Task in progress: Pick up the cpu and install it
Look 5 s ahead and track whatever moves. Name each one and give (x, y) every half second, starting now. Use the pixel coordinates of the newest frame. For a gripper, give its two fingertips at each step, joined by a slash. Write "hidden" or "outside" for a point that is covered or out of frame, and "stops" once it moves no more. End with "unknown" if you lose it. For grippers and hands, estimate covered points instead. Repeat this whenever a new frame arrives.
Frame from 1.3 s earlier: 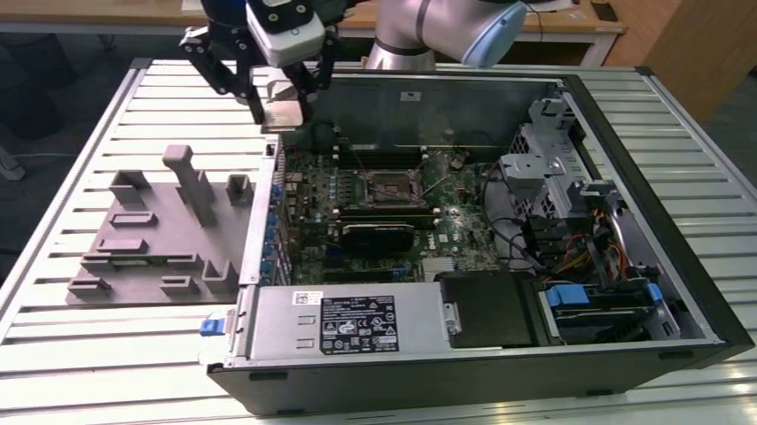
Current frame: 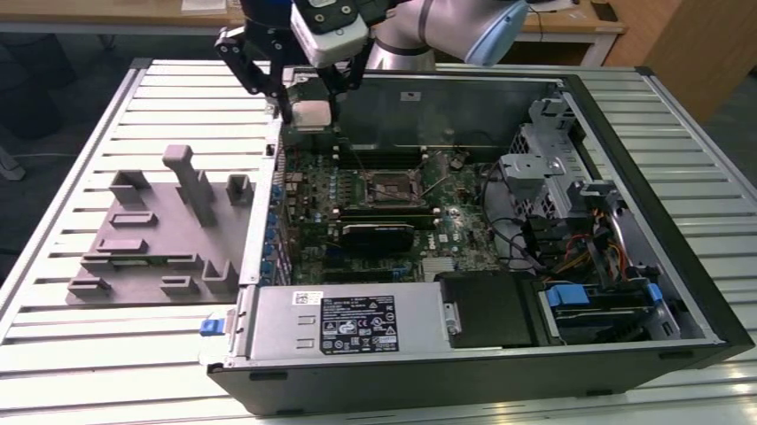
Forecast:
silver CPU chip: (310, 114) (319, 114) (328, 114) (337, 114) (347, 114) (357, 114) (367, 114) (374, 117) (379, 119) (384, 122) (390, 126)
gripper: (331, 117)/(290, 118) (342, 117)/(301, 118) (351, 116)/(311, 118) (357, 116)/(317, 118) (366, 116)/(326, 118) (375, 116)/(336, 118) (386, 116)/(346, 118) (393, 118)/(354, 120) (398, 121)/(359, 123) (403, 125)/(365, 126) (408, 128)/(370, 129)

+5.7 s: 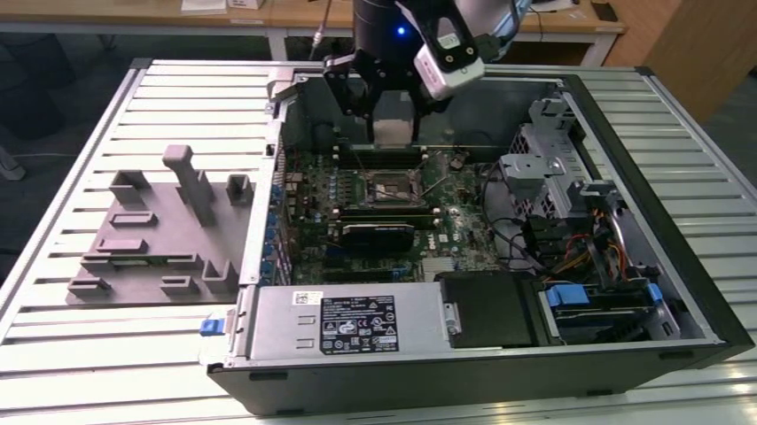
silver CPU chip: (393, 132) (392, 137) (391, 141) (390, 143) (389, 146) (389, 149) (389, 151) (390, 153) stops
gripper: (411, 135)/(373, 136) (410, 139)/(373, 140) (409, 142)/(373, 143) (408, 145)/(372, 146) (407, 148)/(372, 149) (407, 151)/(371, 152) (407, 154)/(372, 154) (407, 155)/(373, 156) stops

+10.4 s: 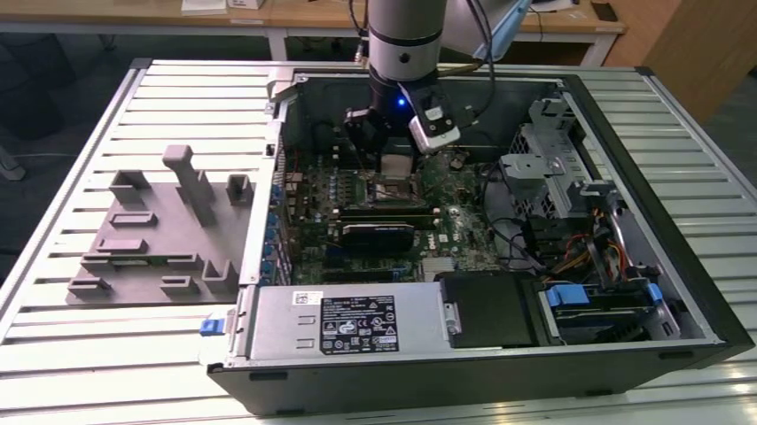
gripper: (411, 169)/(381, 168) (412, 171)/(382, 168) (412, 172)/(383, 168) (413, 174)/(383, 168) (413, 175)/(384, 168) (413, 177)/(385, 168) (413, 179)/(386, 168) (412, 180)/(387, 168) (412, 182)/(388, 168) stops

